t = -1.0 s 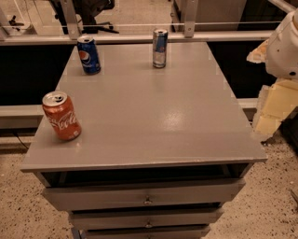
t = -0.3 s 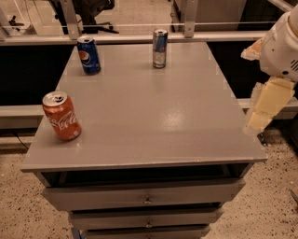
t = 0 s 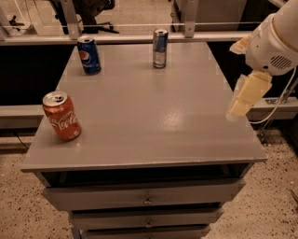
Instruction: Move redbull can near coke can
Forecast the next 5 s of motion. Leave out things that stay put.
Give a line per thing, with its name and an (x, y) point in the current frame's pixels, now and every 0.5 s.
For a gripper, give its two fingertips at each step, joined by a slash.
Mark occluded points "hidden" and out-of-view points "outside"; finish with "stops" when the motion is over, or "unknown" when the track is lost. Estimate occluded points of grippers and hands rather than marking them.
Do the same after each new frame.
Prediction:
Red Bull can: (160, 49) (160, 49) (160, 49) (160, 49) (160, 49) (159, 49) (158, 50) (155, 51) (150, 52) (146, 55) (133, 60)
robot gripper with yellow fingers: (231, 118)/(230, 49) (201, 96)/(213, 40) (176, 79)/(197, 32) (165, 70)/(183, 34) (154, 61)/(170, 35) (147, 54)/(159, 37) (147, 51)/(154, 40) (145, 49)/(149, 43) (140, 51)/(145, 43) (136, 55)/(141, 46) (122, 60)/(128, 50)

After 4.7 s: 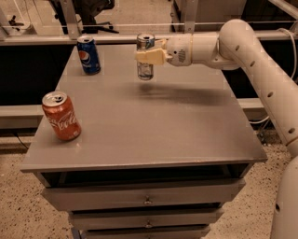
Red Bull can: (145, 56) (127, 61) (109, 70) (98, 81) (90, 90) (85, 99) (81, 106) (81, 108) (81, 109) stops
red Coca-Cola can: (62, 116) (62, 116) (62, 116) (62, 116) (62, 116) (61, 116) (57, 117) stops
robot gripper with yellow fingers: (135, 56)/(140, 47) (116, 61)/(122, 51) (96, 71)/(103, 60) (86, 83)/(92, 70) (78, 93)/(84, 79) (73, 103)/(78, 87) (71, 112)/(74, 94) (79, 119)/(74, 90) (88, 127)/(73, 86) (100, 125)/(84, 74) (118, 103)/(118, 46)

